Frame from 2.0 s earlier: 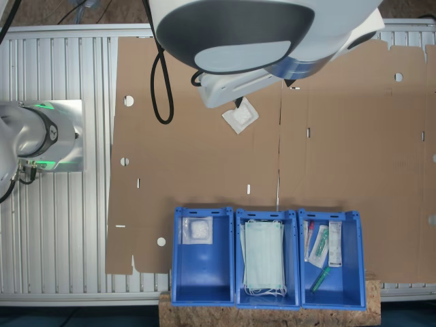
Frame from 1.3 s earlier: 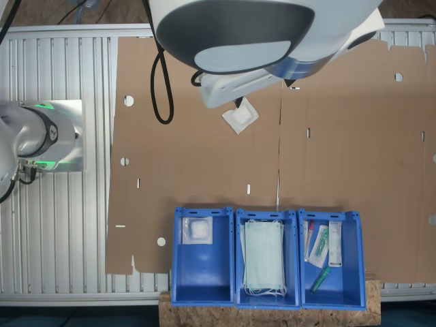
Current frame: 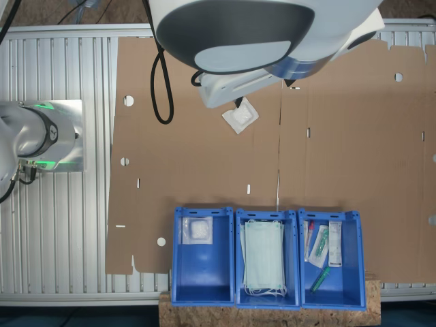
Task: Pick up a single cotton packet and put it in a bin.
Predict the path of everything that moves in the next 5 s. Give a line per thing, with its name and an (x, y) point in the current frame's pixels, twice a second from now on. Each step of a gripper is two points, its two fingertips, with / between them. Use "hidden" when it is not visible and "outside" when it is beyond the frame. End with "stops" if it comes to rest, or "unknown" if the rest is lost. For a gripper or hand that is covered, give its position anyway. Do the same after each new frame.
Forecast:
robot gripper: (238, 107)/(288, 87) (238, 107)/(288, 87) (238, 107)/(288, 87) (238, 107)/(288, 87) (237, 108)/(287, 87) (231, 110)/(278, 90) (238, 111)/(281, 93) (240, 112)/(278, 95) (228, 110)/(260, 93) (223, 111)/(253, 94) (231, 113)/(257, 96)

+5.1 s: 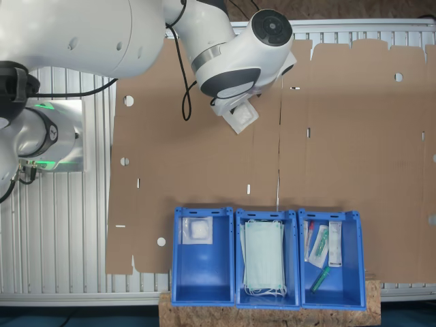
robot gripper: (232, 114)/(258, 97) (232, 123)/(257, 106) (233, 128)/(257, 112) (235, 128)/(259, 112) (236, 127)/(260, 112) (236, 127)/(260, 112) (236, 127)/(260, 112) (235, 127)/(259, 111) (237, 123)/(256, 111) (243, 118)/(250, 113) (244, 117)/(248, 114)

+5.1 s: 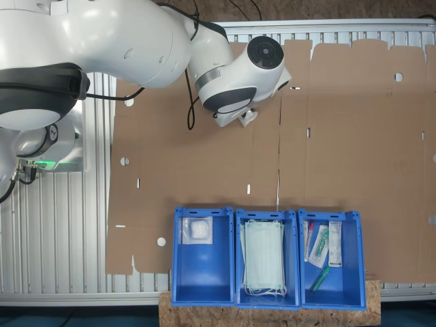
white cotton packet: (245, 114) (248, 110) (251, 107) (250, 132) (233, 196) (218, 239) hidden hidden hidden hidden hidden
robot gripper: (245, 117)/(248, 114) (247, 114)/(250, 111) (250, 110)/(253, 108) (247, 133)/(251, 131) (231, 195)/(234, 193) (210, 251)/(214, 250) (201, 269)/(205, 269) (202, 264)/(206, 263) (203, 261)/(207, 261) (204, 261)/(208, 260) (191, 264)/(222, 255)

